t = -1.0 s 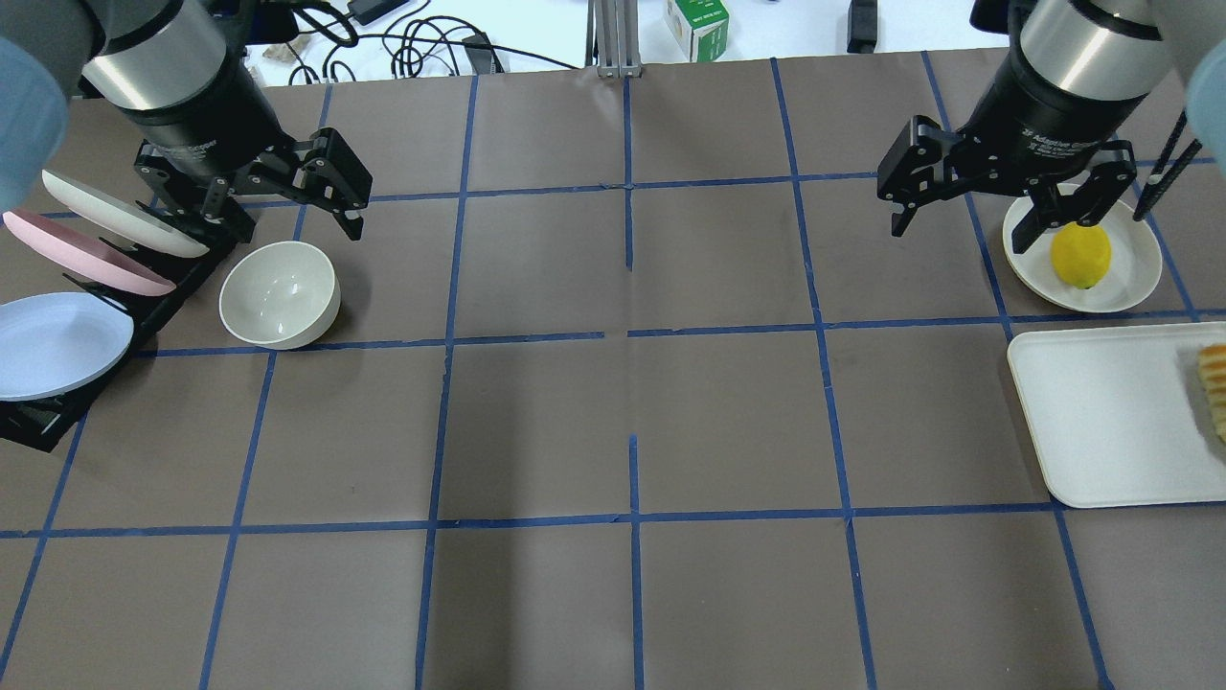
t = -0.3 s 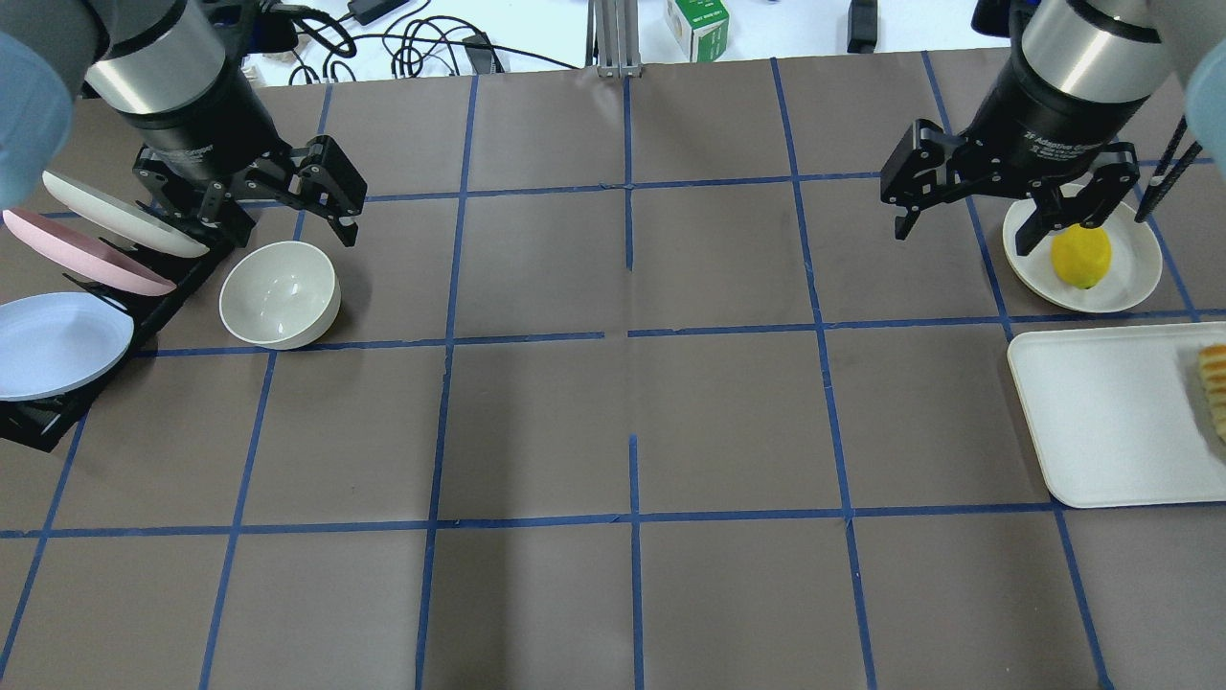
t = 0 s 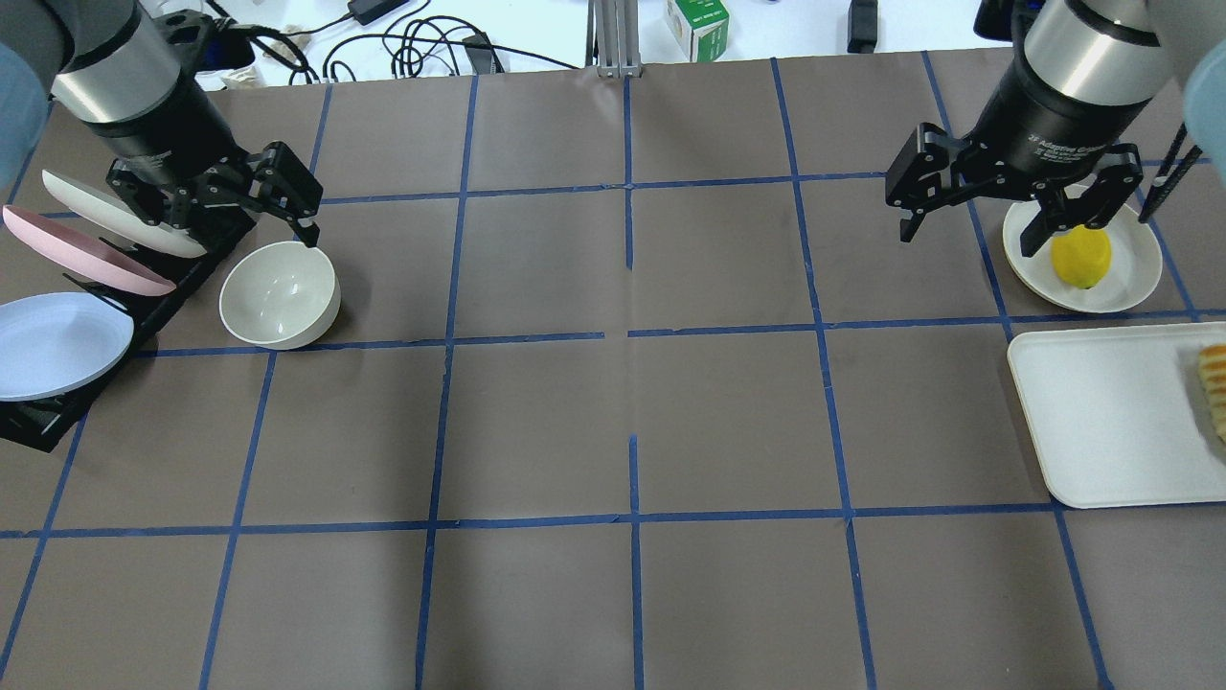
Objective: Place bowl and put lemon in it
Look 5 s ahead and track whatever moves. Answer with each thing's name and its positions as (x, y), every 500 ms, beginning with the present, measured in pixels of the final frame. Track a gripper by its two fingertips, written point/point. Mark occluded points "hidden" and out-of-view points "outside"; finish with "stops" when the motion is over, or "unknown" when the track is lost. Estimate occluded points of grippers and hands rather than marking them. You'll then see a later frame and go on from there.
white bowl: (280, 295) (280, 295) (280, 295) (280, 295) (280, 296) (280, 304) (327, 285) (421, 285) (527, 294) (634, 303) (632, 301)
yellow lemon: (1080, 255) (1080, 255) (1080, 255) (1080, 255) (1080, 255) (1079, 257) (1094, 244) (1048, 222) (978, 198) (908, 174) (810, 194)
robot's left gripper: (222, 246)/(312, 241) (191, 274)/(260, 270) (207, 286)/(269, 287) (198, 309)/(257, 307) (220, 322)/(260, 320) (241, 316)/(243, 316) (271, 296)/(271, 296) (443, 287)/(443, 287) (549, 305)/(549, 305) (582, 316)/(582, 316) (509, 255)/(557, 245)
robot's right gripper: (908, 236)/(1019, 249) (993, 235)/(1102, 247) (1083, 227)/(1175, 229) (1068, 228)/(1145, 223) (1043, 238)/(1113, 233) (1043, 253)/(1105, 249) (1062, 243)/(1110, 240) (1063, 217)/(1115, 216) (1009, 178)/(1064, 181) (878, 175)/(932, 180) (778, 195)/(830, 200)

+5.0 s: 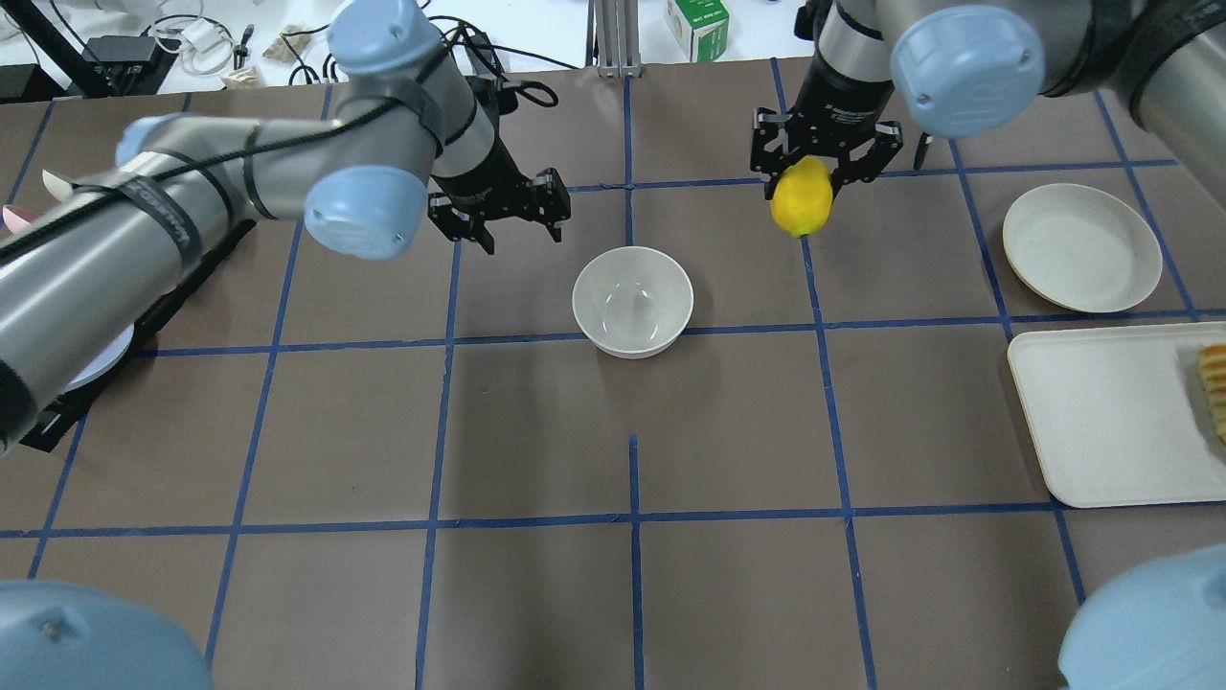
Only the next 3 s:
yellow lemon: (801, 195) (664, 246) (627, 278) (619, 294) (615, 306) (622, 311) (628, 314)
robot's left gripper: (497, 248)/(551, 237) (376, 214)/(460, 210) (282, 212)/(377, 210) (269, 213)/(363, 208) (256, 207)/(353, 201) stops
robot's right gripper: (767, 198)/(820, 203) (638, 244)/(688, 248) (601, 278)/(647, 281) (607, 296)/(652, 299) (607, 297)/(666, 301) (624, 240)/(698, 246) (727, 183)/(818, 196)

